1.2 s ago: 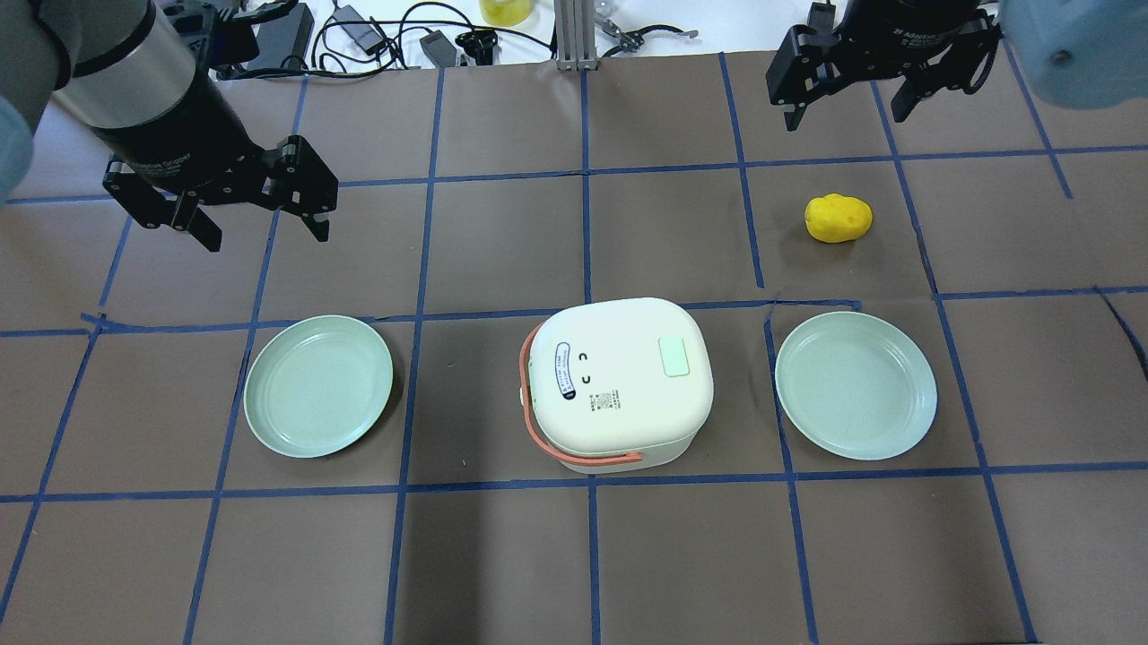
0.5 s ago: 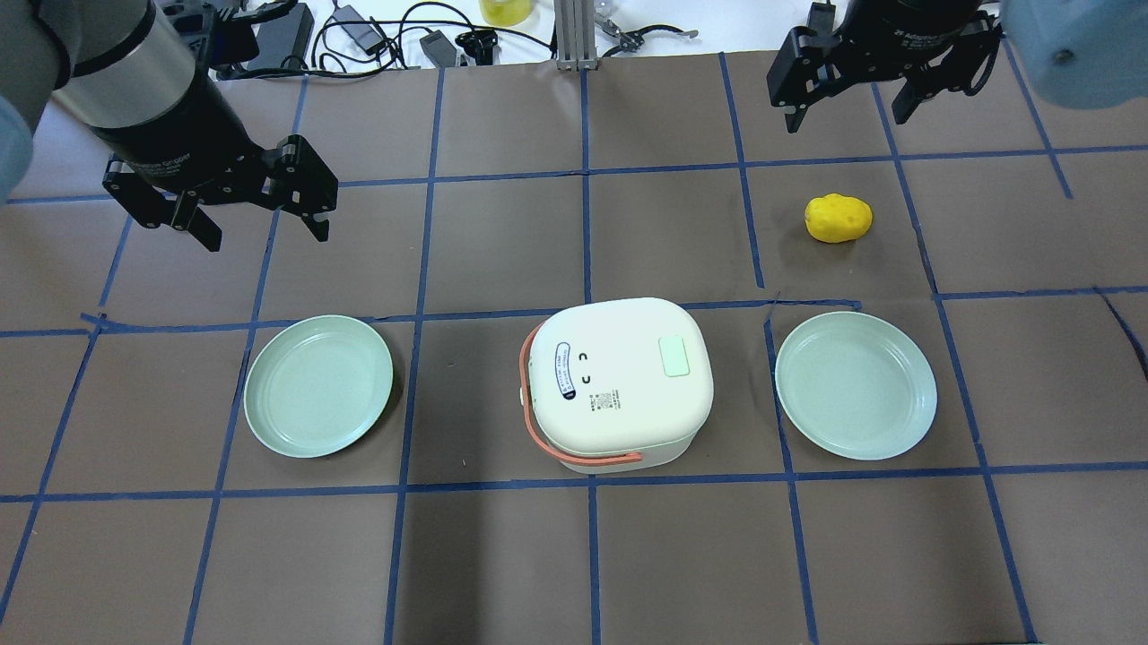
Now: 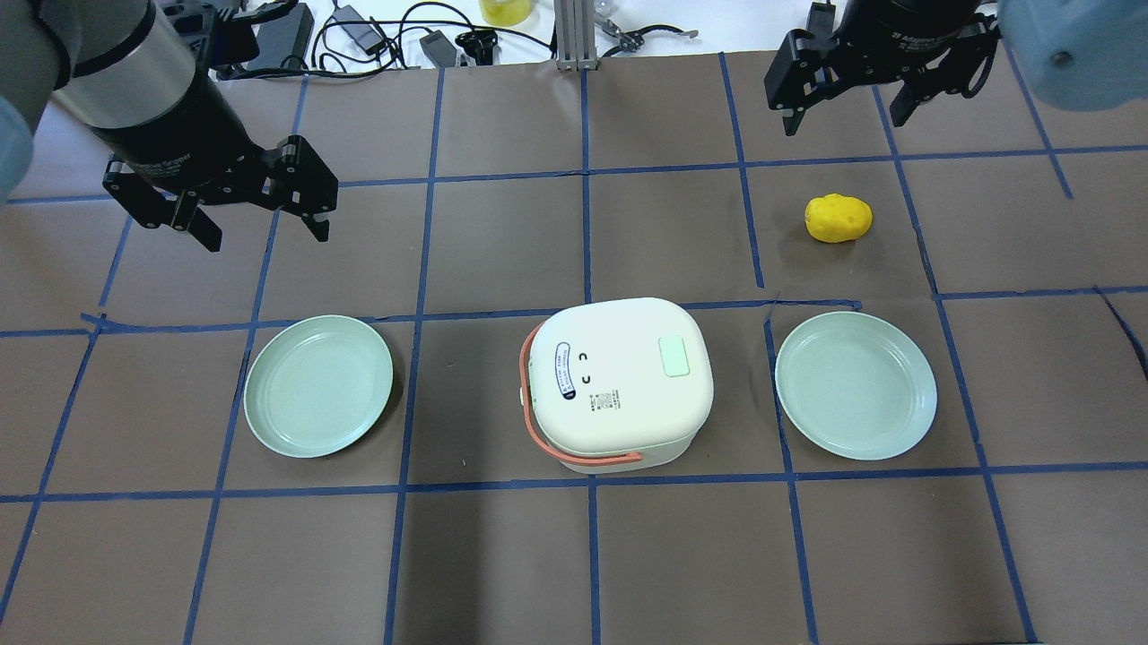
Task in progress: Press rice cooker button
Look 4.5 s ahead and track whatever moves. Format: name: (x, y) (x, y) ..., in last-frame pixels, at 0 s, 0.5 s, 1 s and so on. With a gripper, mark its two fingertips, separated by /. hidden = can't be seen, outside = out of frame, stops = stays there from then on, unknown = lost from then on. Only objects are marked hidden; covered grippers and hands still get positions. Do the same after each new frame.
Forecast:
white rice cooker lid: (621, 374) (621, 374) (621, 374) (621, 374) (621, 374) (619, 370) (586, 356) (538, 348) stops
robot's right gripper: (794, 125)/(894, 117) (769, 157)/(860, 146) (718, 266)/(727, 265) (688, 347)/(688, 347) (679, 364)/(679, 364) (669, 346)/(690, 343) (704, 269)/(788, 248) (780, 163)/(879, 148) (808, 132)/(909, 123) (810, 133)/(911, 124)

